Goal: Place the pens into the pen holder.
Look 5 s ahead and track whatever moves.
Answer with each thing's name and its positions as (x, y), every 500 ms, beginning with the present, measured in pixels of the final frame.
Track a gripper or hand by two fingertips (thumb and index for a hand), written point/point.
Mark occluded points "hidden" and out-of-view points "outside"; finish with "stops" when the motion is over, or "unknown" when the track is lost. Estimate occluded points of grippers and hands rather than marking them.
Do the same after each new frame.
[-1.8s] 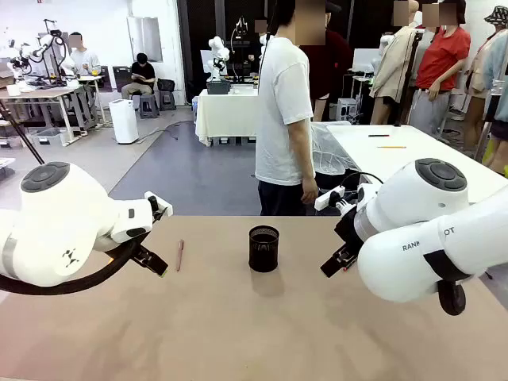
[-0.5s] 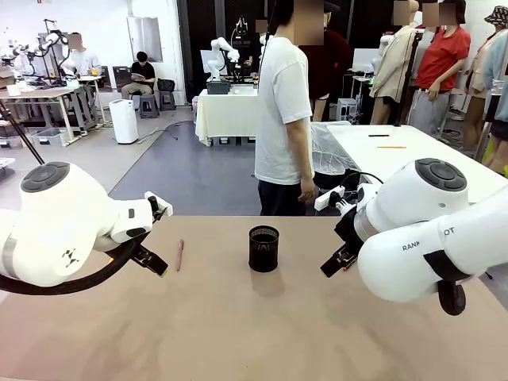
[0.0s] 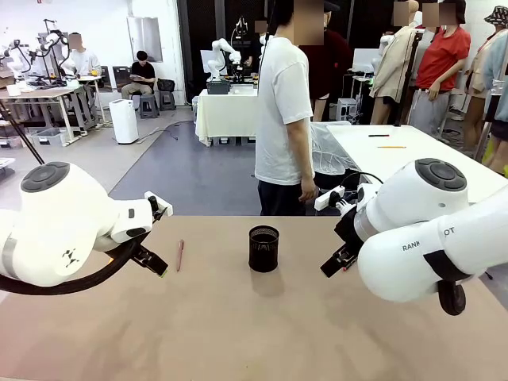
robot's left gripper: (163, 273)/(138, 257) (167, 276)/(145, 260) (149, 242)/(133, 230) (120, 198)/(103, 184) (98, 191)/(83, 177) (101, 192)/(85, 177) (90, 188)/(75, 175) (74, 177)/(58, 165) (64, 164)/(47, 152) (75, 157)/(59, 146) (74, 149)/(63, 139)
robot's right gripper: (349, 254)/(324, 273) (335, 257)/(310, 273) (340, 219)/(317, 232) (368, 187)/(355, 195) (403, 163)/(391, 172) (403, 164)/(391, 172) (409, 161)/(398, 169) (439, 143)/(433, 152) (462, 134)/(460, 143) (476, 138)/(478, 148) (493, 132)/(497, 142)

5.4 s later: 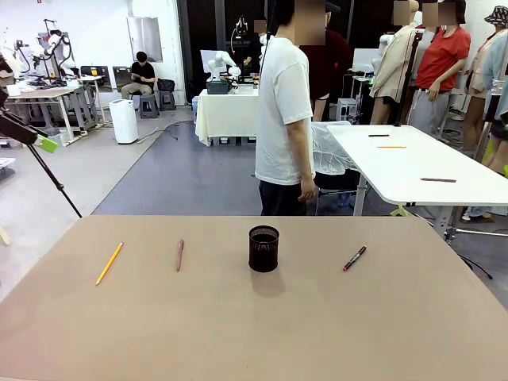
black marker with red cap: (379, 136) (379, 136) (379, 136) (379, 136) (379, 136) (379, 136) (372, 133) (363, 129) (325, 140) (329, 138) (356, 135)
hand on the left: (299, 198)/(306, 201) (299, 198)/(306, 201) (299, 198)/(305, 200) (296, 196)/(303, 199) (294, 195)/(301, 198) (291, 193)/(299, 196) (293, 192)/(301, 195) (297, 191)/(304, 193) (306, 187)/(313, 189) (317, 176)/(320, 178) (330, 150)/(327, 155)
hand on the right: outside outside outside outside outside (367, 129)/(371, 131) (363, 129)/(368, 130) (359, 129)/(364, 129) (325, 140)/(327, 142) (329, 138)/(331, 140) (355, 134)/(358, 137)
robot's left gripper: (54, 149)/(46, 138) (52, 149)/(46, 138) (53, 150)/(46, 138) (53, 150)/(46, 138) (53, 150)/(46, 138) (53, 150)/(46, 138) (52, 150)/(46, 139) (56, 156)/(38, 148) (61, 189)/(29, 176) (89, 211)/(60, 202) (88, 211)/(59, 201)

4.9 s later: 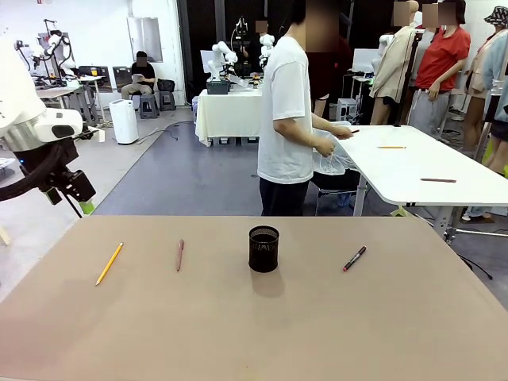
black marker with red cap: (350, 133) (380, 140) (391, 141) (372, 126) (349, 121) (333, 129) (326, 132) hidden hidden hidden (336, 131)
short yellow pencil: (391, 147) (391, 147) (391, 143) (371, 128) (347, 124) (330, 130) hidden hidden hidden hidden (332, 133)
pinkish-brown pen: (438, 180) (438, 180) (438, 180) (438, 180) (438, 180) (438, 180) (438, 180) (438, 180) (424, 170) (390, 150) (331, 131)
hand on the left: (331, 151)/(329, 156) (325, 145)/(322, 151) (323, 144)/(320, 150) (326, 144)/(323, 149) (330, 141)/(328, 148) (335, 138)/(333, 148) (403, 160)/(407, 162) (426, 177)/(434, 175) (415, 170)/(420, 171) (386, 150)/(387, 155) (329, 132)/(329, 138)
hand on the right: (349, 133)/(352, 135) (378, 142)/(382, 144) (388, 142)/(394, 143) (370, 127)/(374, 129) (348, 122)/(352, 125) (332, 128)/(336, 130) outside outside outside outside (334, 125)/(339, 131)
robot's left gripper: (88, 211)/(59, 201) (102, 219)/(73, 211) (112, 246)/(83, 240) (119, 259)/(92, 254) (125, 253)/(99, 248) (128, 250)/(101, 246) (128, 251)/(101, 247) (129, 254)/(101, 250) (126, 253)/(107, 251) (121, 251)/(115, 250) (117, 252)/(115, 252)

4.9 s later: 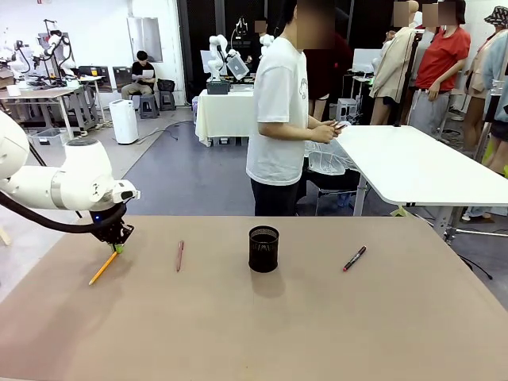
long yellow pencil: (106, 264) (98, 258) (117, 223) (140, 212) (164, 202) (150, 190) (137, 178) (124, 166) stops
black marker with red cap: (337, 129) (331, 137) (329, 152) (337, 156) (345, 160) (310, 159) (275, 158) (240, 157) (245, 159) (252, 158) (263, 154)
short yellow pencil: (333, 131) (326, 139) (326, 155) (335, 158) (344, 161) (310, 160) (275, 159) (241, 158) (246, 158) (252, 157) (260, 154)
pinkish-brown pen: (332, 129) (325, 139) (325, 155) (335, 158) (344, 161) (325, 165) (306, 169) (287, 173) (275, 213) (267, 240) (265, 246)
hand on the left: (335, 129)/(337, 134) (304, 147)/(301, 153) (291, 174)/(286, 180) (284, 186)/(277, 190) (276, 198)/(269, 200) (264, 183)/(264, 188) (252, 167)/(258, 177) (240, 152)/(253, 165) (245, 154)/(256, 167) (253, 153)/(260, 166) (264, 149)/(267, 159)
hand on the right: (335, 123)/(341, 129) (329, 135)/(335, 140) (328, 148)/(333, 154) (334, 152)/(341, 158) (341, 156)/(348, 162) (322, 161)/(329, 167) (303, 166)/(309, 171) (284, 171)/(289, 176) (274, 207)/(278, 211) (269, 214)/(273, 219) (273, 178)/(276, 183)
robot's left gripper: (118, 252)/(116, 252) (110, 245)/(108, 245) (124, 212)/(122, 213) (160, 191)/(158, 191) (168, 186)/(166, 187) (153, 168)/(151, 169) (130, 152)/(128, 153) (121, 146)/(119, 147) stops

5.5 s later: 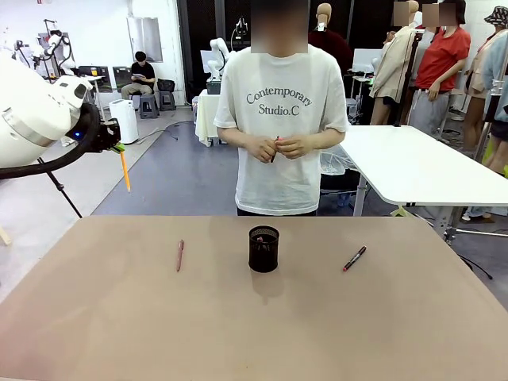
black marker with red cap: (275, 149) (274, 184) (273, 219) (268, 241) (264, 249) stops
short yellow pencil: (268, 151) (258, 154) (248, 157) (245, 160) (254, 163) (277, 167) (275, 206) (271, 233) (269, 239) (267, 245) (267, 248)
hand on the left: (275, 144)/(273, 153) (263, 146)/(261, 154) (251, 148)/(249, 155) (245, 149)/(242, 156) (249, 148)/(244, 157) (263, 147)/(252, 159) (253, 153)/(245, 164) (256, 156)/(249, 166) (249, 179)/(242, 187) (242, 203)/(234, 208) (235, 212)/(228, 215)
hand on the right: (277, 142)/(279, 148) (276, 174)/(278, 181) (274, 206)/(276, 213) (266, 192)/(268, 198) (263, 165)/(266, 170) (275, 166)/(279, 171) (277, 199)/(276, 206) (270, 227)/(274, 233) (296, 215)/(301, 221) (322, 203)/(328, 209) (326, 205)/(332, 211)

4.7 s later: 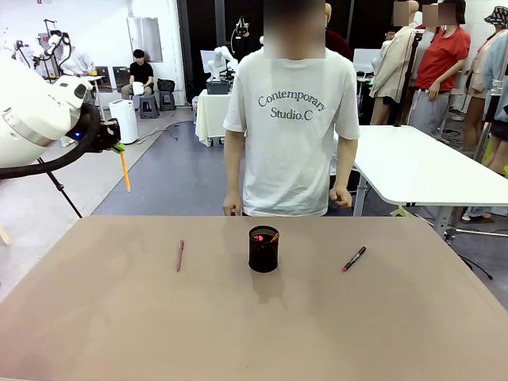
long yellow pencil: (125, 167) (139, 163) (200, 155) (254, 164) (261, 185) (264, 186) (269, 189) (271, 200) (272, 210) (271, 222) (270, 236)
hand on the right: (333, 198)/(339, 204) (324, 208)/(329, 213) outside outside outside outside outside outside outside outside outside
robot's left gripper: (122, 148)/(120, 149) (131, 140)/(129, 142) (197, 134)/(195, 134) (259, 139)/(257, 139) (260, 169)/(258, 170) (267, 163)/(266, 163) (282, 167)/(281, 167) (282, 178)/(281, 178) (280, 188)/(278, 187) (278, 191)/(271, 188) (278, 188)/(265, 181)

